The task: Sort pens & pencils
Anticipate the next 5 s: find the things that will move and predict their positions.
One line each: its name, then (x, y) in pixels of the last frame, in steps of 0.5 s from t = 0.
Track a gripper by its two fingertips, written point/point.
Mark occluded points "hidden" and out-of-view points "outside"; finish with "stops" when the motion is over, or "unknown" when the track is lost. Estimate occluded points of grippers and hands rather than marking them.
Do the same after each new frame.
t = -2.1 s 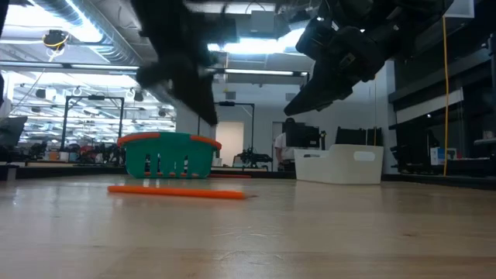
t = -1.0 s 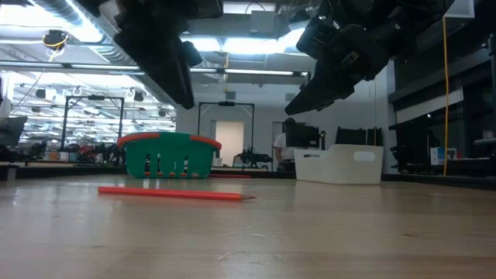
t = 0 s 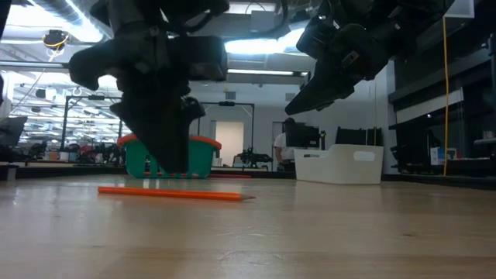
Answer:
orange pencil: (175, 193) (169, 195) (169, 195) (169, 195) (168, 195) (166, 195) (166, 195) (153, 176) (152, 144) (162, 107) (167, 95)
robot's left gripper: (183, 172)/(174, 171) (171, 209)/(160, 212) (166, 216)/(155, 220) (156, 219)/(144, 224) (147, 222)/(142, 224) (146, 223)/(144, 223) (150, 215)/(148, 216) (151, 198)/(149, 198) (151, 154)/(150, 154) (167, 100)/(166, 100) (173, 102)/(172, 103)

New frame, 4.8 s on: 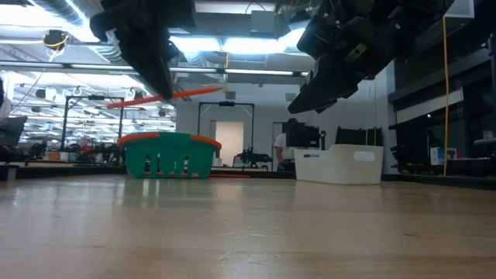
orange pencil: (165, 97) (170, 93) (172, 93) (171, 102) (168, 110) (162, 118) (162, 126) hidden hidden (167, 174) (167, 174)
robot's left gripper: (169, 98)/(169, 98) (172, 102)/(171, 103) (171, 94)/(171, 95) (175, 99)/(175, 100) (175, 110)/(175, 110) (168, 114)/(168, 114) (166, 136)/(166, 136) (172, 139)/(172, 139) (169, 141)/(170, 140) (180, 96)/(180, 94) outside
robot's right gripper: (291, 110)/(290, 111) (291, 110)/(290, 111) (292, 112)/(291, 112) (292, 112)/(292, 112) (292, 112)/(292, 113) (292, 112)/(292, 112) (292, 112)/(292, 112) (292, 112)/(292, 112) (292, 112)/(292, 112) (289, 85)/(288, 86) outside

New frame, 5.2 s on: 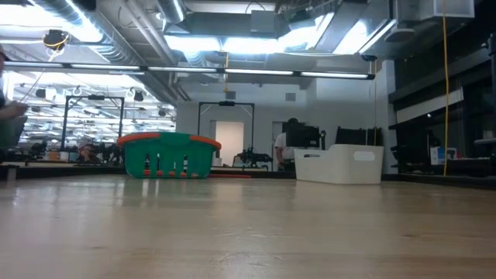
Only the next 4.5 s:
robot's left gripper: outside (99, 1)/outside (104, 25)/(97, 19) (104, 46)/(97, 42) (109, 50)/(103, 46) stops
robot's right gripper: outside outside (473, 29)/(469, 30) (453, 41)/(449, 42) (440, 47)/(437, 48) stops

